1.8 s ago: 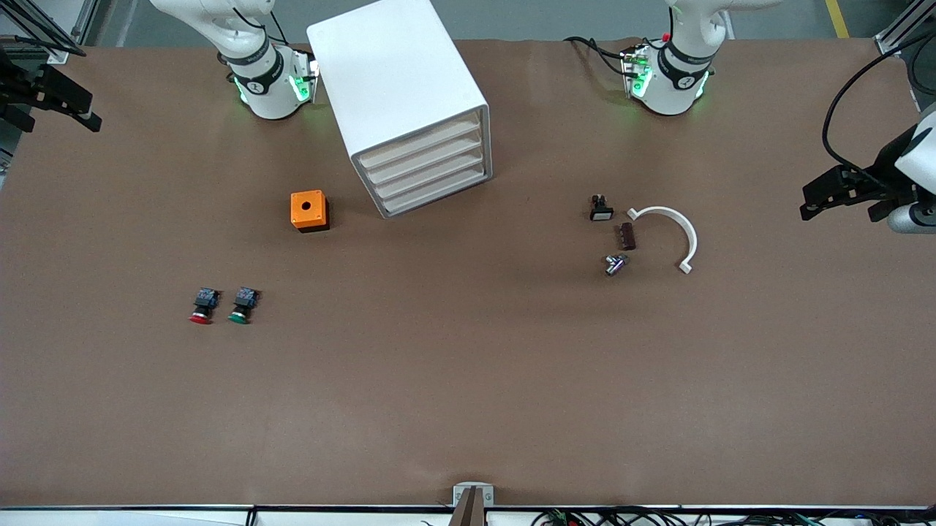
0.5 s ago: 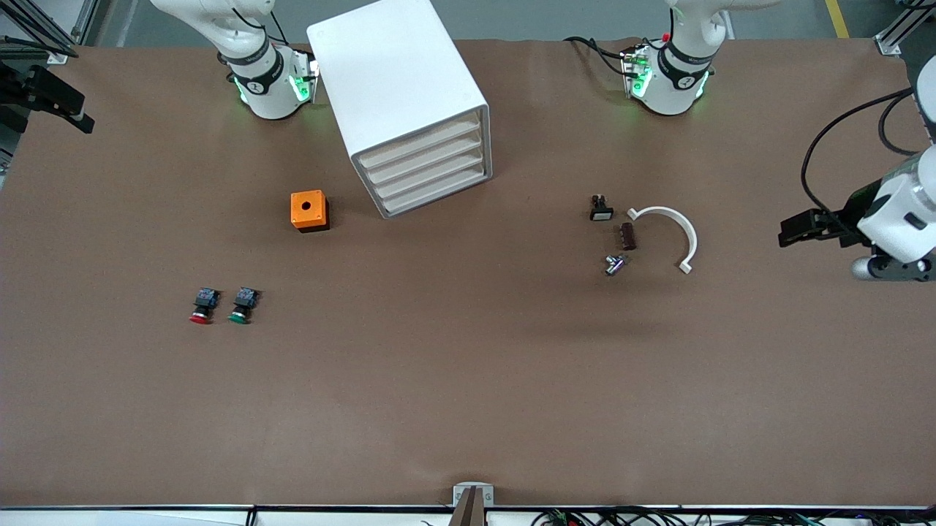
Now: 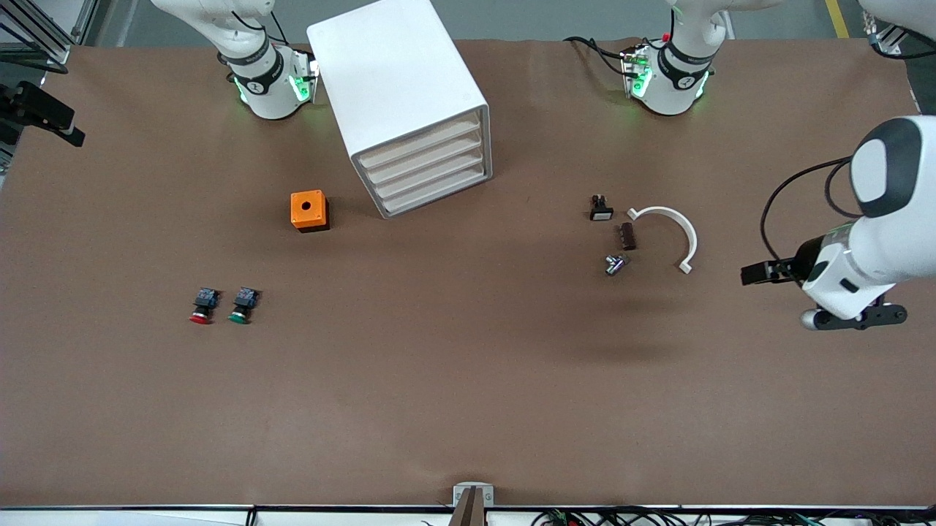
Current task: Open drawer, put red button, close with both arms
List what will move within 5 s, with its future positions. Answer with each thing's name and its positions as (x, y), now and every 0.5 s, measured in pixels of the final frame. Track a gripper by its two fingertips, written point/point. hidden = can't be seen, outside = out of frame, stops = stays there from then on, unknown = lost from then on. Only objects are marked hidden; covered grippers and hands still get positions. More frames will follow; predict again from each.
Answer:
robot's left gripper: (744, 280)/(794, 275) (677, 295)/(721, 279) (602, 280)/(635, 251) (562, 263)/(585, 223) (525, 227)/(544, 187) (510, 203)/(523, 167) (496, 198)/(502, 171) (480, 177)/(482, 163) (472, 178)/(473, 164) (461, 163)/(462, 150) (453, 154)/(453, 141)
robot's right gripper: (19, 140)/(81, 142) (50, 186)/(106, 188) (67, 225)/(119, 228) (96, 266)/(144, 270) (126, 289)/(167, 295) (137, 291)/(175, 300) (158, 295)/(194, 304) (175, 299)/(209, 308) (186, 295)/(220, 304) stops

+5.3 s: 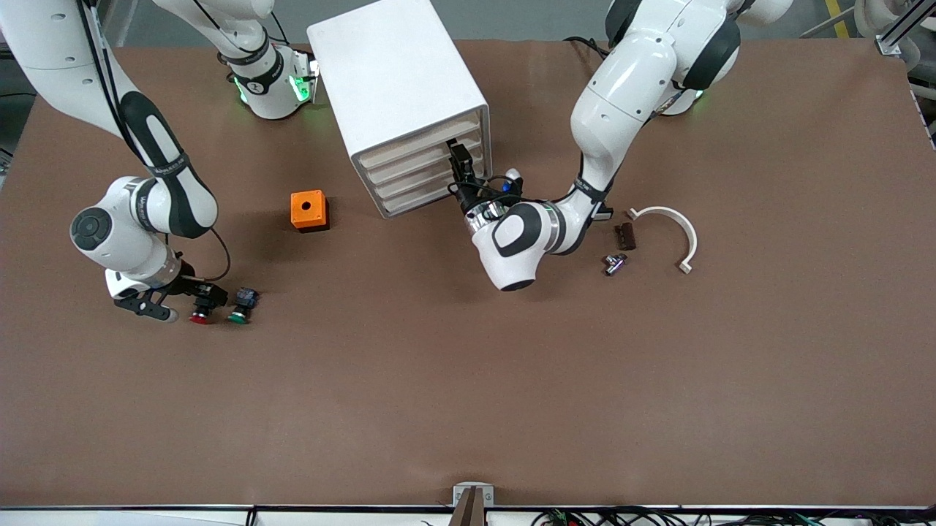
red push button: (205, 305) (203, 306) (202, 306) (220, 295) (250, 278) (293, 251) (352, 223) (409, 197) (423, 195) (437, 193) (439, 191)
white drawer: (405, 111) (405, 111) (406, 112) (410, 124) (419, 147) (429, 166) (433, 174) stops
robot's left gripper: (449, 150)/(448, 137) (448, 145)/(447, 139) (448, 142)/(447, 139) (450, 148)/(450, 145) (461, 166)/(461, 163) (474, 187)/(474, 184) (479, 194)/(478, 189) (486, 213)/(488, 193) (498, 227)/(512, 196) (507, 240)/(533, 205) (508, 271)/(537, 239)
robot's right gripper: (189, 292)/(221, 302) (199, 296)/(213, 301) (194, 294)/(208, 299) (228, 279)/(242, 288) (259, 259)/(272, 271) (299, 232)/(311, 247) (362, 203)/(373, 219) (416, 181)/(428, 195) (429, 175)/(440, 188) (439, 178)/(450, 192) (442, 176)/(452, 190)

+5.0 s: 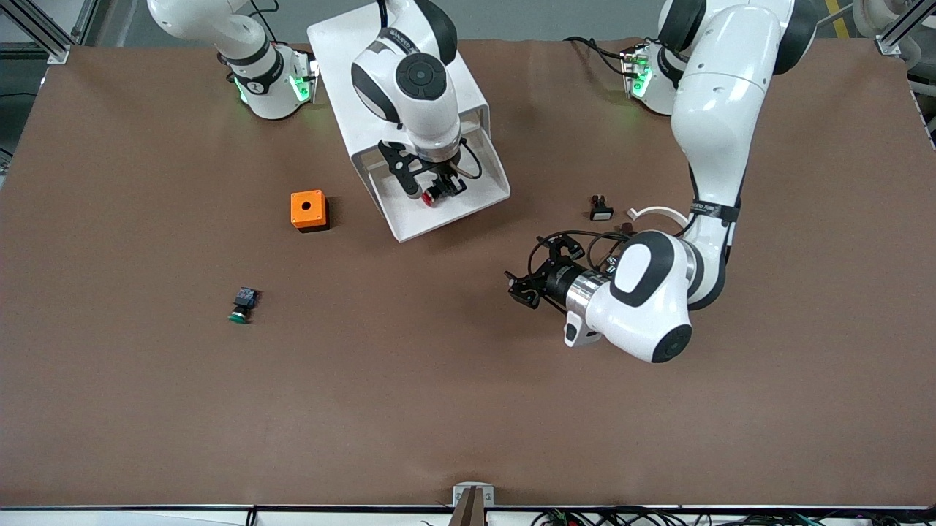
red push button: (439, 191) (442, 193) (442, 191) (442, 191) (442, 191) (441, 191) (438, 187) (431, 177) (424, 165) hidden hidden
white drawer: (433, 174) (433, 174) (433, 174) (433, 174) (433, 174) (433, 174) (431, 171) (424, 160) (417, 145) (409, 123) (405, 111)
robot's left gripper: (507, 273)/(537, 241) (509, 292)/(540, 263) (500, 305)/(534, 280) (486, 291)/(523, 271) (458, 266)/(496, 250) (444, 251)/(482, 237) (430, 237)/(469, 223) (414, 219)/(452, 205) (405, 206)/(442, 193) (398, 190)/(435, 179) (399, 186)/(436, 175)
robot's right gripper: (443, 176)/(452, 190) (447, 175)/(459, 196) (405, 170)/(440, 198) (279, 196)/(328, 213) (139, 197)/(193, 201) (77, 196)/(130, 196) (70, 196)/(123, 197) (72, 197)/(125, 199) (67, 198)/(120, 200) (38, 198)/(93, 202) (19, 193)/(77, 198)

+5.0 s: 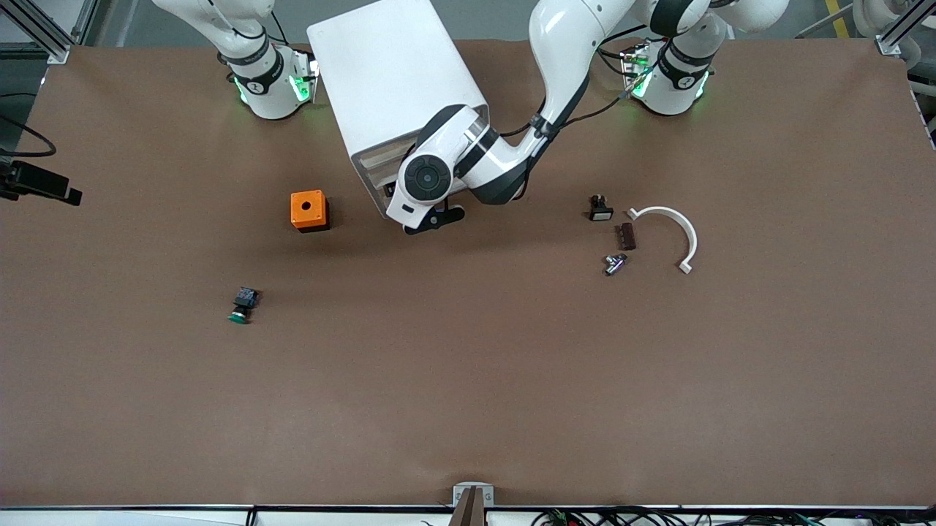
robot's left gripper: (399, 186)/(436, 175) (398, 185)/(435, 174) (395, 182)/(431, 170) (395, 184)/(432, 172) (410, 214)/(446, 198) (443, 257)/(479, 234) (502, 297)/(536, 270) (534, 314)/(569, 287) (609, 306)/(651, 288) (691, 261)/(742, 254) (790, 205)/(842, 204)
robot's right gripper: (21, 194)/(78, 199) (6, 181)/(63, 188) (4, 172)/(63, 177) (8, 163)/(69, 166) (17, 155)/(78, 157) (25, 144)/(84, 147) stops

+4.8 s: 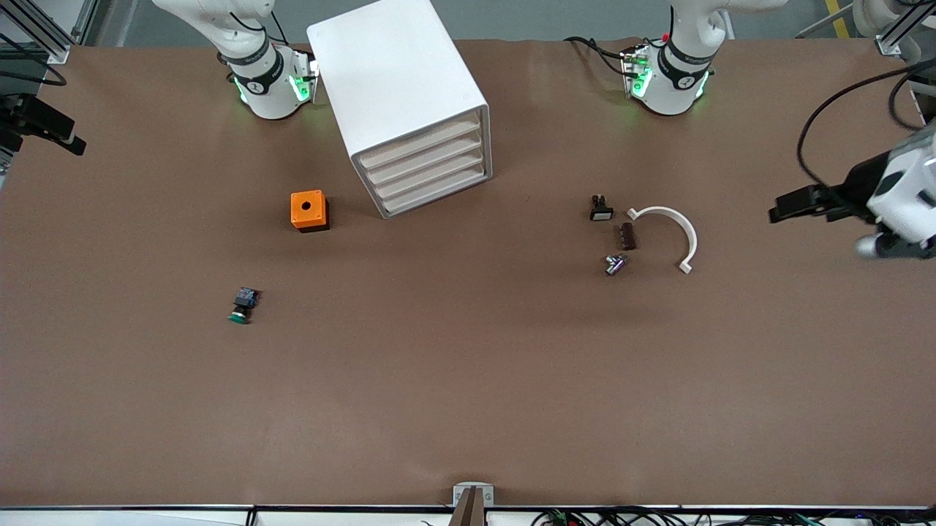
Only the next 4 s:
robot's left gripper: (770, 219)/(822, 217) (779, 201)/(831, 200) (778, 202)/(832, 202) (783, 206)/(839, 206) (796, 209)/(855, 209) (807, 201)/(869, 203) stops

